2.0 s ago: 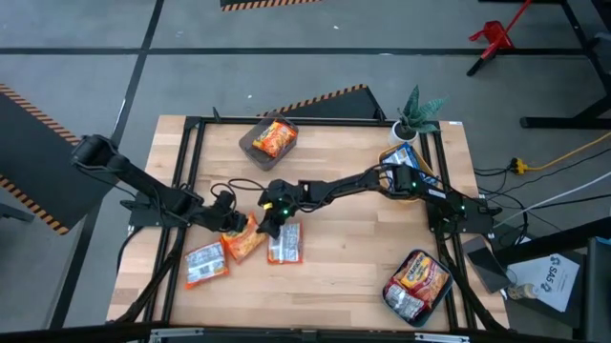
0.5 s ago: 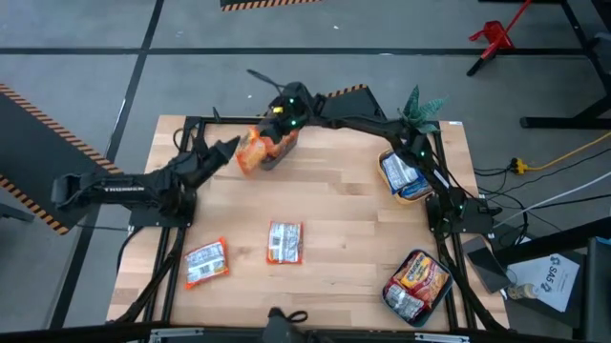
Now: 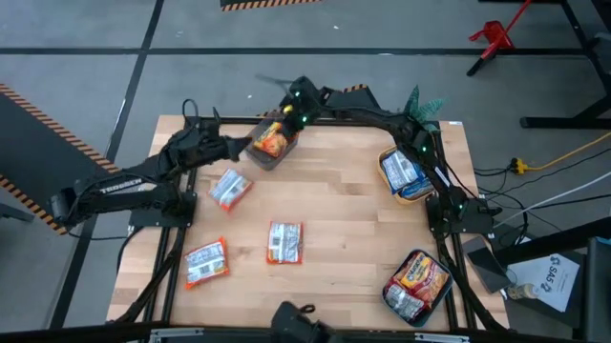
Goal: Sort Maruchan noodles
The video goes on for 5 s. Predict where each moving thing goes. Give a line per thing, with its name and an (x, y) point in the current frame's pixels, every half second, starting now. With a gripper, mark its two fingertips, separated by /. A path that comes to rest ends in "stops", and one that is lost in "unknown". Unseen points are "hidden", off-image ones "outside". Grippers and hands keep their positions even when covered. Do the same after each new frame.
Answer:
orange ramen packet: (229, 190) (228, 190) (237, 190) (249, 189) (252, 189) (257, 194) (269, 201) (273, 204) stops
robot's left gripper: (253, 136)/(253, 137) (218, 170)/(218, 170) (222, 193)/(222, 193) (258, 185)/(258, 185) (237, 179)/(237, 179) (244, 183)/(244, 183) (256, 195)/(256, 195) (257, 197)/(257, 197) (257, 197)/(257, 197) (258, 197)/(258, 197) (263, 195)/(263, 195)
robot's right gripper: (276, 133)/(276, 133) (265, 172)/(265, 172) (281, 158)/(281, 157) (293, 150)/(293, 150) (292, 148)/(292, 148) (292, 149)/(292, 149) (296, 180)/(300, 175) (286, 186)/(297, 181) (278, 200)/(288, 195) (272, 198)/(282, 195) (272, 195)/(283, 192)

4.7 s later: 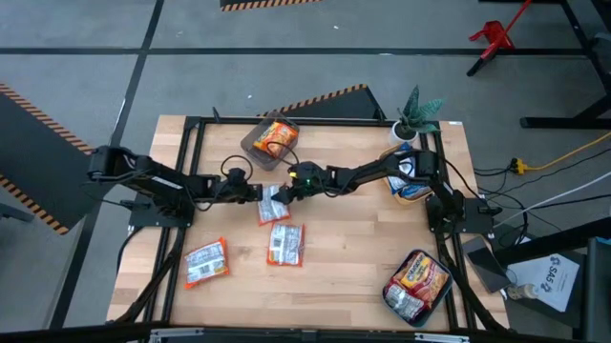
orange ramen packet: (273, 204) (279, 204) (283, 204) (283, 198) (279, 175) (275, 148) (271, 126) (272, 130) stops
robot's left gripper: (259, 195)/(259, 195) (266, 197)/(266, 197) (271, 197)/(271, 197) (273, 189)/(273, 189) (263, 169)/(263, 169) (243, 138)/(243, 138) (236, 130)/(236, 130) stops
robot's right gripper: (271, 197)/(282, 193) (272, 191)/(283, 188) (278, 197)/(284, 194) (276, 194)/(280, 192) (264, 172)/(266, 171) (264, 121)/(266, 121) (269, 117)/(274, 117) (270, 117)/(275, 119) (266, 122)/(275, 120) (276, 111)/(286, 104) (285, 136)/(290, 132)

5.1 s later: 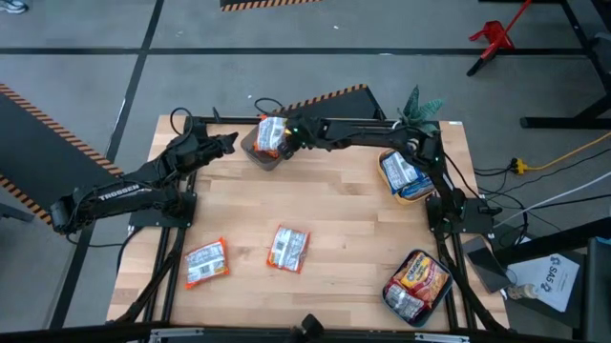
robot's left gripper: (238, 133)/(238, 133) (239, 134)/(239, 134) (241, 136)/(241, 136) (240, 138)/(240, 138) (240, 139)/(240, 139) (239, 141)/(239, 141) (239, 142)/(239, 142) (240, 144)/(240, 144) stops
robot's right gripper: (287, 138)/(293, 134) (275, 150)/(278, 147) (272, 119)/(275, 116) (283, 132)/(286, 128) (287, 127)/(290, 123) (264, 158)/(266, 153) (264, 152)/(267, 148) (253, 161)/(254, 159) (261, 153)/(261, 153) (272, 145)/(272, 145) (277, 133)/(277, 133)

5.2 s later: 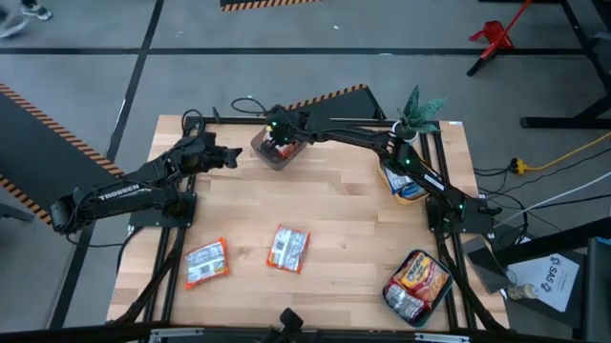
orange ramen packet: (205, 263) (205, 263) (205, 263) (207, 263) (216, 262) (225, 261) (240, 251) (255, 241) (266, 233) (277, 222) (288, 210)
robot's left gripper: (243, 149)/(243, 149) (242, 213)/(242, 213) (221, 244)/(220, 245) (198, 247)/(199, 250) (179, 271)/(180, 272) (210, 264)/(210, 264) (259, 216)/(259, 216) (270, 201)/(270, 201) (246, 243)/(246, 243) (265, 235)/(265, 235) (278, 215)/(278, 215)
robot's right gripper: (276, 133)/(276, 133) (274, 169)/(276, 164) (293, 175)/(294, 169) (295, 180)/(296, 175) (295, 180)/(296, 175) (300, 183)/(301, 177) (307, 177)/(308, 172) (316, 172)/(317, 166) (313, 179)/(314, 173) (300, 189)/(302, 183) (294, 188)/(296, 185)

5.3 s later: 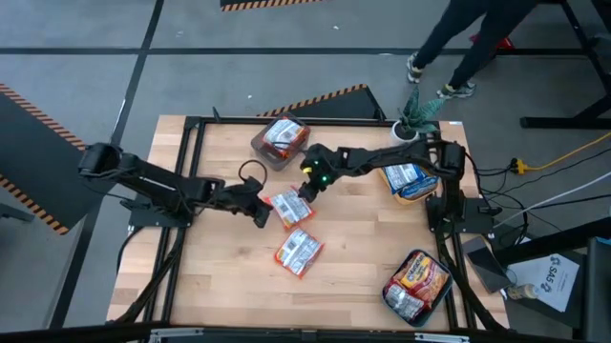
orange ramen packet: (291, 208) (291, 208) (293, 208) (295, 209) (294, 208) (286, 181) (278, 161) (271, 143) (265, 130) (263, 134) (262, 134)
robot's left gripper: (275, 209)/(275, 209) (276, 212)/(276, 212) (282, 214)/(282, 214) (283, 211)/(283, 211) (282, 211)/(282, 211) (270, 199)/(270, 199) (259, 184)/(259, 184) stops
robot's right gripper: (298, 196)/(302, 192) (299, 195)/(309, 186) (300, 202)/(309, 194) (298, 205)/(303, 200) (300, 203)/(300, 203) (292, 179)/(292, 179) (280, 122)/(280, 122) (272, 123)/(272, 123) (269, 125)/(269, 125) (266, 127)/(266, 127) (266, 129)/(266, 129)

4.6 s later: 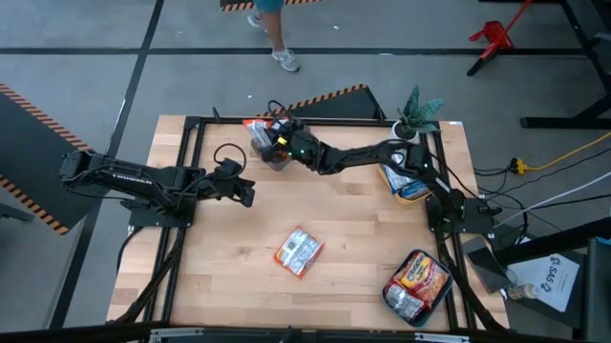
robot's left gripper: (256, 183)/(256, 183) (256, 183)/(256, 183) (256, 183)/(256, 183) (256, 183)/(256, 183) (256, 183)/(256, 183) (260, 197)/(260, 197) (278, 230)/(278, 230) (285, 257)/(285, 257) (279, 267)/(279, 267) (286, 267)/(286, 267) (287, 263)/(287, 263)
robot's right gripper: (265, 128)/(266, 128) (266, 128)/(266, 128) (263, 135)/(263, 134) (256, 151)/(262, 145) (260, 155)/(267, 145) (302, 184)/(306, 174) (333, 230)/(335, 219) (358, 195)/(362, 184) (333, 221)/(337, 214) (317, 233)/(322, 225) (314, 239)/(321, 226)

